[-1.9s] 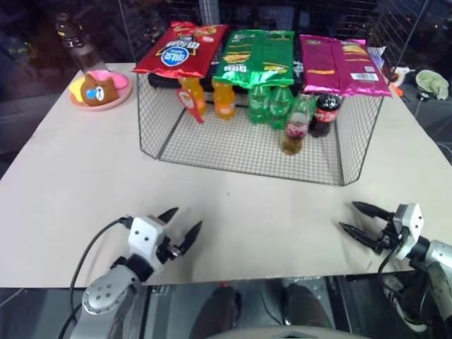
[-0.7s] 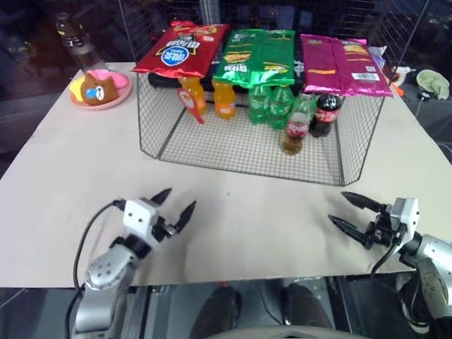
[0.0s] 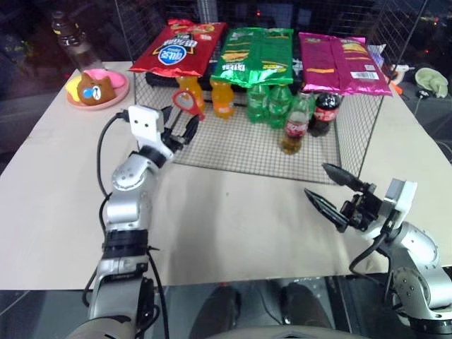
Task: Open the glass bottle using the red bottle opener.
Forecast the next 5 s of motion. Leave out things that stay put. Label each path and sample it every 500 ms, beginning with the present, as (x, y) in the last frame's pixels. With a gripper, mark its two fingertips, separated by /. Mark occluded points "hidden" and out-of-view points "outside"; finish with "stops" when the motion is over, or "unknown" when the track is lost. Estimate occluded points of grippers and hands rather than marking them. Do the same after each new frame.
red bottle opener: (188, 104) (188, 105) (188, 103) (182, 103) (170, 98) (253, 134) (283, 154) stops
left gripper: (172, 106)/(198, 116) (182, 99)/(208, 106) (183, 99)/(202, 103) (178, 98)/(182, 100) (166, 91)/(171, 93) (259, 131)/(263, 134) (293, 153)/(297, 156) stops
right gripper: (322, 165)/(304, 189) (321, 166)/(303, 190) (321, 167)/(302, 191) (321, 167)/(302, 191) (320, 169)/(301, 192) (293, 176)/(278, 195) (264, 180)/(255, 199) (277, 176)/(266, 194) (273, 184)/(270, 189) (273, 183)/(270, 188) (273, 180)/(271, 186)

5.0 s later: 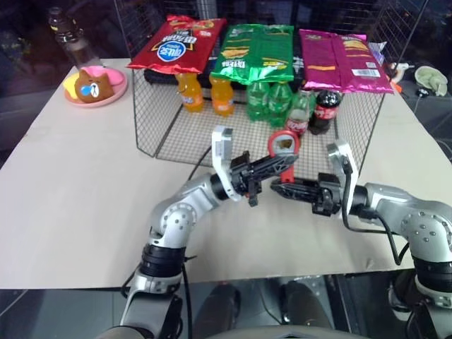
red bottle opener: (284, 155) (287, 162) (287, 162) (287, 162) (298, 162) (339, 158) (357, 152) (354, 155) (353, 157) stops
left gripper: (295, 154)/(298, 157) (298, 160)/(302, 162) (297, 160)/(301, 162) (298, 160)/(302, 163) (287, 145)/(294, 156) (270, 129)/(282, 139) (274, 115)/(297, 133) (285, 116)/(310, 131) (297, 113)/(323, 125) (298, 115)/(319, 124) (297, 115)/(318, 124)
right gripper: (273, 180)/(270, 186) (275, 177)/(271, 184) (277, 177)/(272, 186) (275, 182)/(273, 186) (286, 180)/(283, 184) (322, 174)/(319, 177) (337, 168)/(334, 171) (334, 170)/(331, 173) stops

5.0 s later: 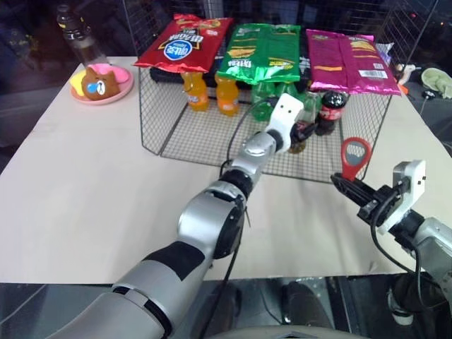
red bottle opener: (354, 160) (342, 158) (335, 157) (328, 154) (321, 155) (321, 155) (321, 157) (321, 157) (321, 156) (311, 153) (284, 149)
glass cola bottle: (304, 124) (294, 129) (277, 136) (237, 148) (235, 164) (237, 167) stops
red metal bottle cap: (313, 90) (300, 95) (281, 102) (230, 113) (231, 133) (234, 139) (235, 140) (235, 140) (238, 140) stops
left gripper: (297, 115)/(318, 124) (286, 123)/(307, 131) (272, 125)/(292, 140) (230, 136)/(254, 153) (229, 152)/(251, 167) (227, 152)/(254, 172) (231, 139)/(255, 162) (236, 134)/(260, 160) (237, 138)/(255, 152) (236, 140)/(252, 149) (236, 141)/(251, 150)
right gripper: (333, 173)/(331, 177) (323, 172)/(321, 174) (317, 170)/(314, 174) (311, 169)/(309, 172) (306, 169)/(303, 173) (306, 170)/(303, 174) (306, 171)/(304, 175) (307, 172)/(304, 175) (306, 170)/(304, 174) (299, 165)/(297, 169) (281, 152)/(279, 157)

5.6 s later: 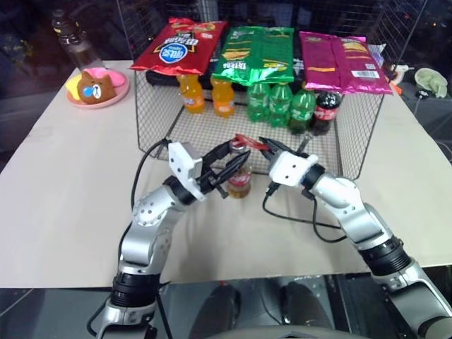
red bottle opener: (251, 143) (247, 144) (245, 145) (247, 142) (260, 133) (277, 126) (282, 122) (284, 125) (288, 166) (281, 176) (280, 159)
left gripper: (235, 141)/(251, 151) (234, 143)/(250, 154) (234, 144)/(248, 156) (234, 144)/(249, 155) (236, 141)/(251, 150) (235, 141)/(251, 149) (230, 150)/(258, 167) (230, 150)/(257, 167) (226, 156)/(254, 175) (225, 162)/(248, 182) (205, 176)/(226, 196)
right gripper: (259, 137)/(258, 144) (254, 134)/(254, 142) (254, 132)/(253, 139) (257, 121)/(255, 127) (272, 115)/(270, 123) (287, 114)/(285, 121) (292, 111)/(290, 119) (293, 116)/(291, 124) (282, 179)/(279, 183) (290, 194)/(275, 206) (311, 201)/(298, 218)

